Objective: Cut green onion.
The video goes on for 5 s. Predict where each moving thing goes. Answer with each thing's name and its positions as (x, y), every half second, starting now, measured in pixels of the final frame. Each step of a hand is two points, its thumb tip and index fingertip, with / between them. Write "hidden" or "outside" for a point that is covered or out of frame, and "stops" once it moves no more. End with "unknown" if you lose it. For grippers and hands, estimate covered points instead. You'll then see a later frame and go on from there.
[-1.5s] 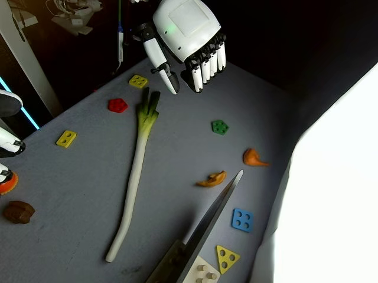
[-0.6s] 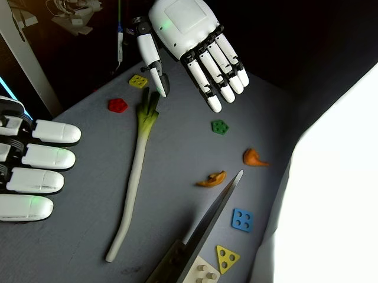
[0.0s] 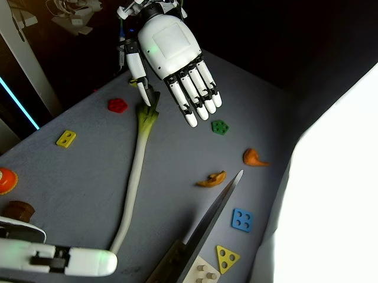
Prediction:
right robot hand: (150, 106)/(194, 126) (147, 104)/(192, 125) (144, 102)/(189, 124) (143, 103)/(188, 123) (138, 105)/(184, 121) (131, 105)/(176, 116) (123, 107)/(166, 116) (113, 110)/(155, 120) (103, 112)/(145, 124) (99, 114)/(141, 126) (98, 115)/(140, 127)

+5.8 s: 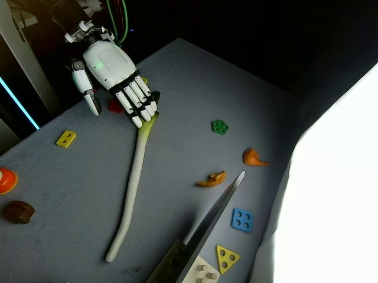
steel kitchen knife: (185, 266) (183, 267) (181, 268) (177, 269) (171, 268) (164, 264) (153, 246) (142, 228) (134, 211) (131, 198) (127, 191)
wooden peg board: (181, 279) (179, 279) (177, 279) (175, 278) stops
left robot hand: outside outside outside outside outside outside outside (84, 282)/(109, 282) (84, 259)/(124, 282) (84, 240)/(124, 264) (86, 226)/(123, 250)
right robot hand: (98, 115)/(140, 127) (98, 115)/(140, 128) (98, 115)/(140, 128) (99, 116)/(140, 129) (99, 118)/(139, 130) (99, 119)/(139, 132) (101, 121)/(140, 133) (103, 122)/(142, 134) stops

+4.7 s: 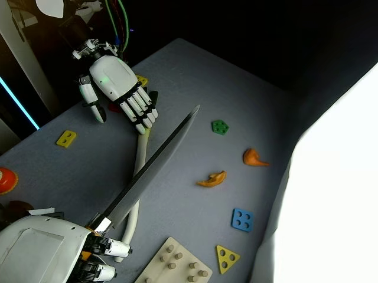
steel kitchen knife: (129, 193) (125, 189) (128, 183) (131, 191) (125, 195) (120, 199) (122, 210) (129, 225) (139, 241) (164, 260) (172, 266)
left robot hand: (84, 234)/(121, 254) (86, 221)/(124, 248) (91, 218)/(119, 244) (92, 227)/(122, 248) (84, 232)/(115, 254) (79, 235)/(109, 257) (75, 248)/(105, 265) (71, 267)/(103, 275) (68, 282)/(100, 282) outside outside

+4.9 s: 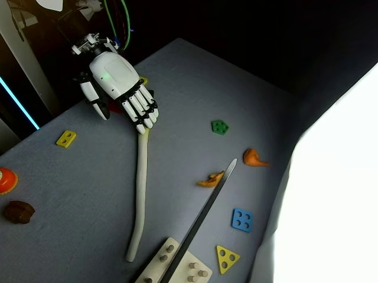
steel kitchen knife: (173, 266) (167, 267) (168, 267) (169, 267) (165, 263) stops
right robot hand: (106, 120)/(143, 134) (108, 120)/(146, 134) (110, 116)/(147, 134) (113, 112)/(149, 133) (114, 112)/(152, 133) (108, 114)/(152, 133) (107, 113)/(150, 133) (106, 113)/(149, 133) (106, 113)/(148, 133) (105, 112)/(148, 133) (103, 112)/(147, 133)

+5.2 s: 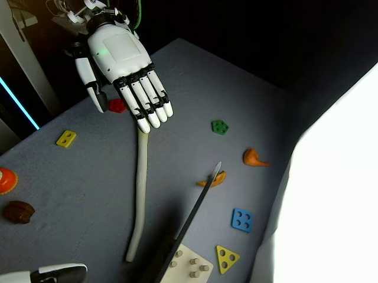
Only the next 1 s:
left robot hand: (86, 271)/(89, 282) (83, 236)/(82, 261) (80, 202)/(75, 240)
right robot hand: (102, 112)/(147, 133) (93, 107)/(129, 120) (83, 102)/(110, 107)

